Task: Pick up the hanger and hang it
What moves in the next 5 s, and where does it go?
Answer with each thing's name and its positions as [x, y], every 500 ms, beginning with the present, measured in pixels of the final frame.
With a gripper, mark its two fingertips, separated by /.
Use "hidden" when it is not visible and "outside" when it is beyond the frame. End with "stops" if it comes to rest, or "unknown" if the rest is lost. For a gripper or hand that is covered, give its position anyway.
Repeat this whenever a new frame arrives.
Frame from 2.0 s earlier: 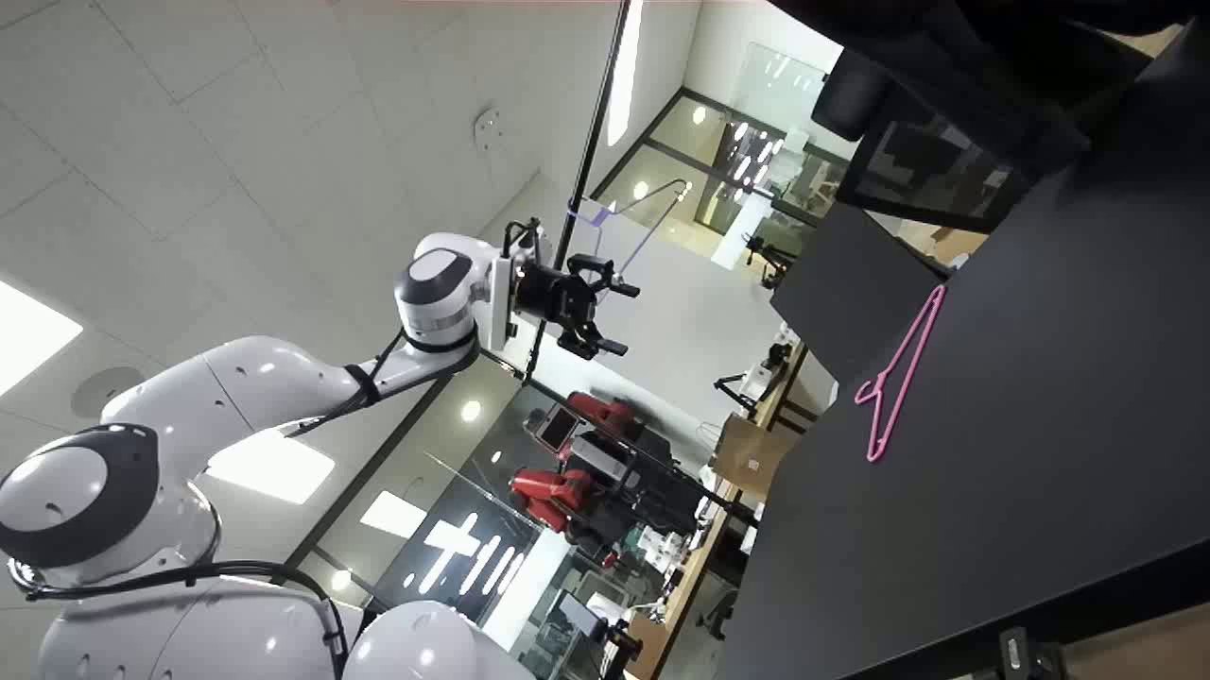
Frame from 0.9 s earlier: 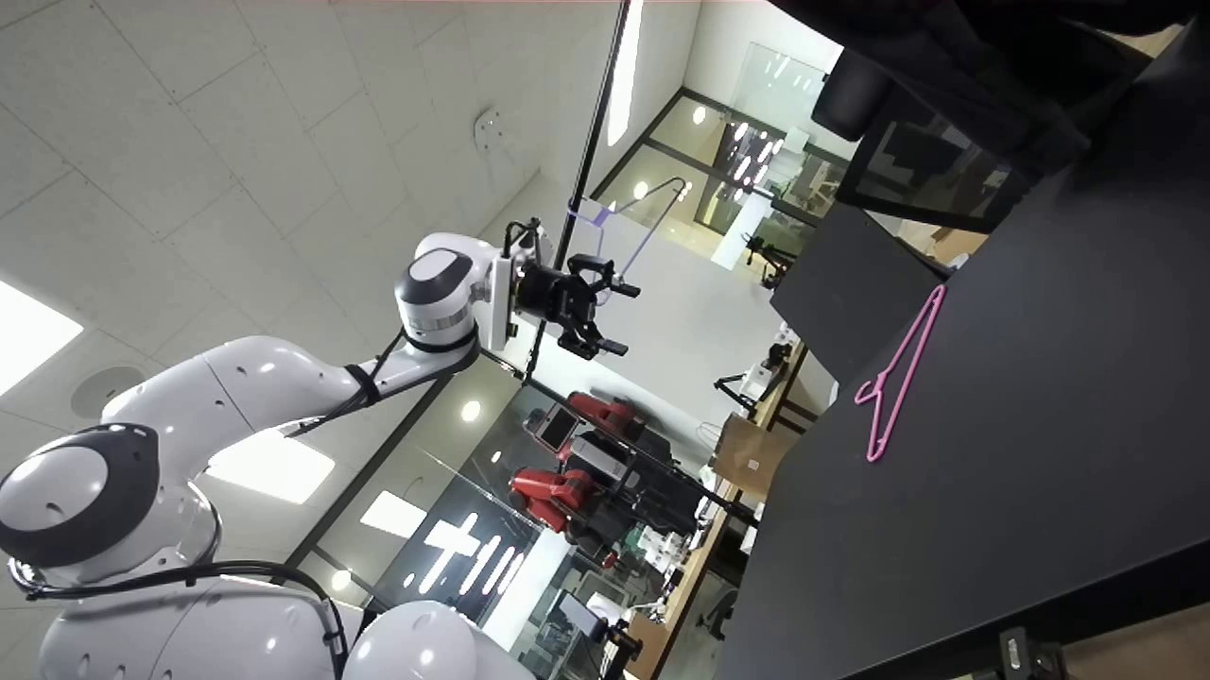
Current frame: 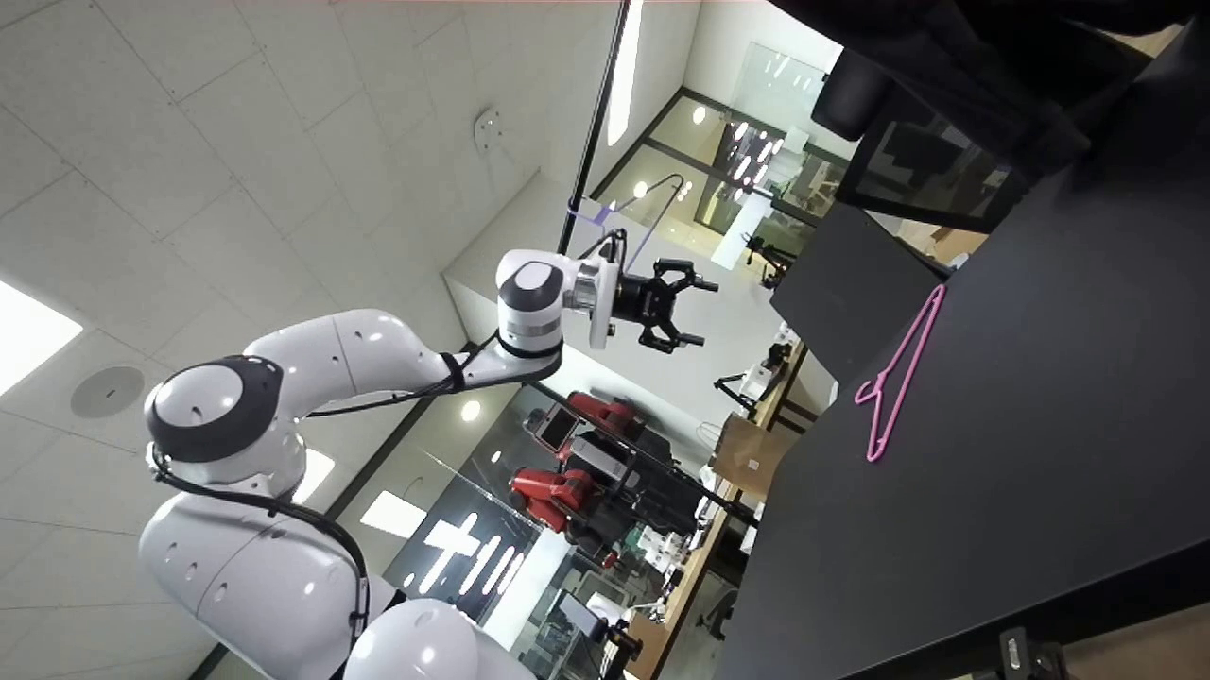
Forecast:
gripper: [716, 289]/[704, 339] [733, 303]/[717, 344] [732, 309]/[716, 347] [732, 309]/[716, 347] [753, 322]/[736, 358] [796, 354]/[776, 384] [833, 392]/[811, 418] [868, 403]/[843, 428] [882, 415]/[862, 432] [873, 421]/[867, 426] [861, 416]/[858, 418]

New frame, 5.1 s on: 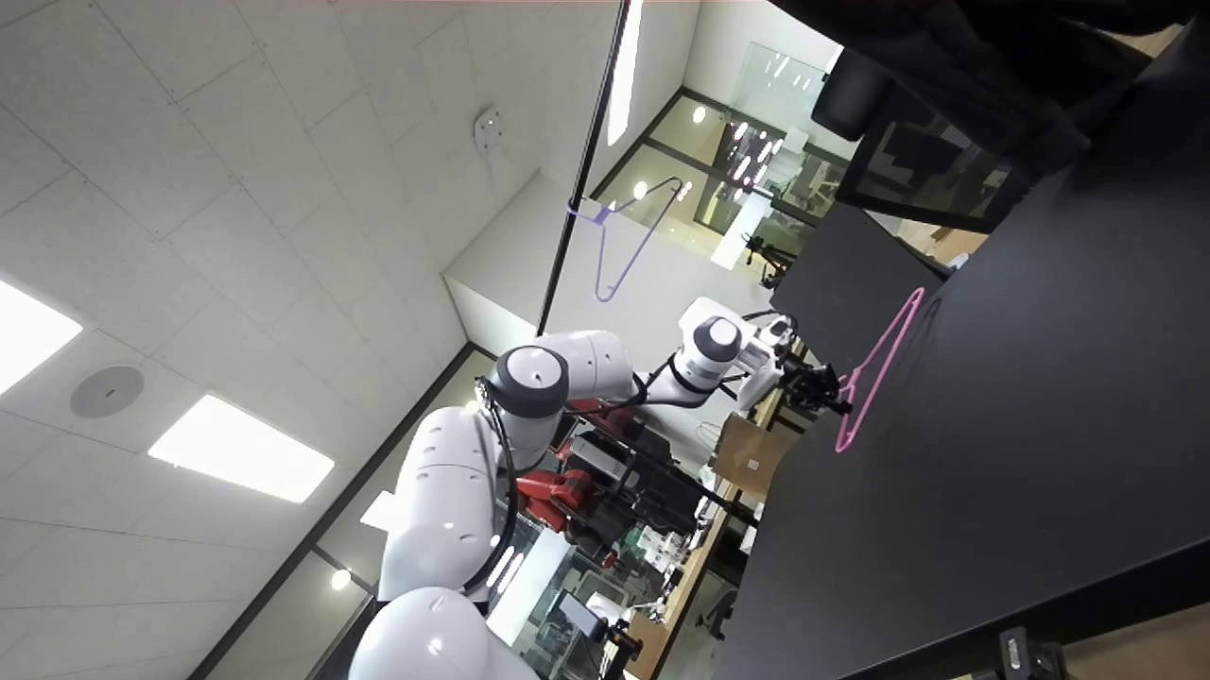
pink plastic hanger: [875, 370] [836, 331] [815, 278] [798, 226] [785, 220] [775, 226] [764, 232] [762, 230] [739, 202] [685, 175] [641, 187]
gripper: [850, 410]/[848, 413] [810, 372]/[808, 374] [791, 319]/[789, 321] [768, 268]/[765, 270] [748, 254]/[745, 255] [732, 271]/[728, 272] [734, 274]/[731, 275] [734, 274]/[731, 276] [711, 247]/[708, 249] [656, 218]/[653, 220] [616, 228]/[612, 230]

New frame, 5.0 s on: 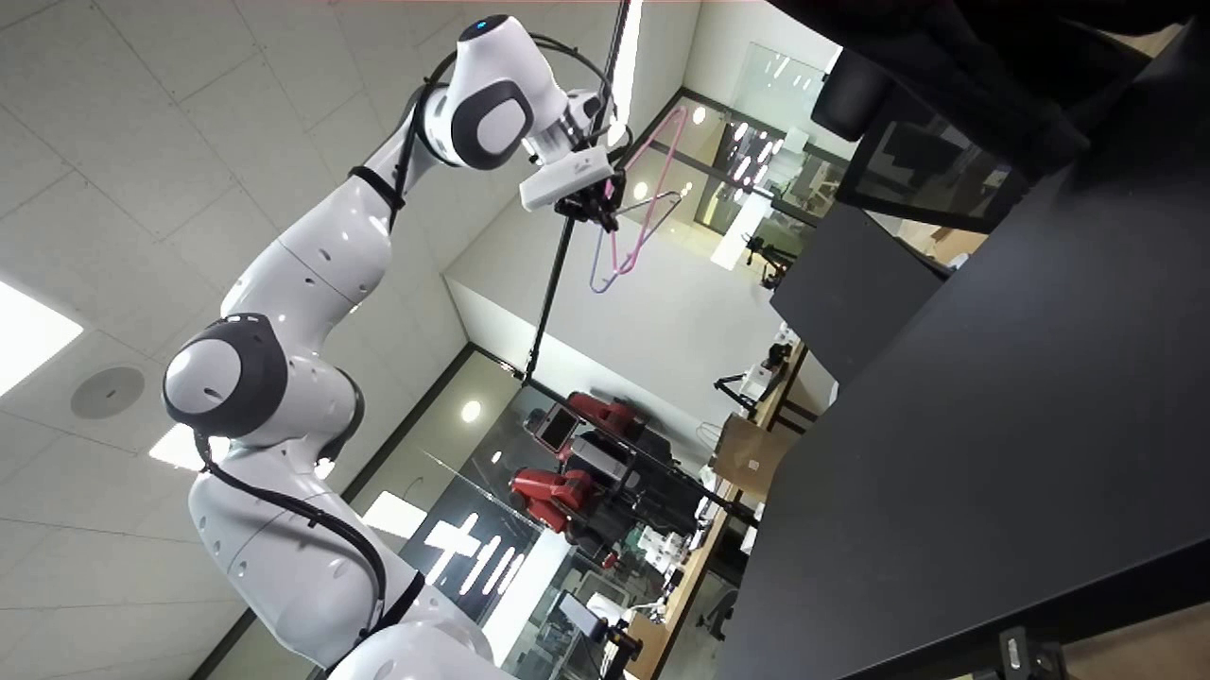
pink plastic hanger: [641, 187] [630, 185] [630, 185] [630, 182] [631, 162] [639, 142] [646, 122] [653, 105] [659, 96] [665, 100] [669, 105]
gripper: [616, 228]/[612, 230] [607, 223]/[603, 225] [608, 223]/[604, 225] [607, 220]/[603, 221] [607, 200]/[603, 201] [613, 180]/[608, 181] [625, 163]/[621, 165] [633, 145]/[629, 147] [642, 136]/[638, 138] [647, 132]/[632, 138] [620, 107]/[585, 129]

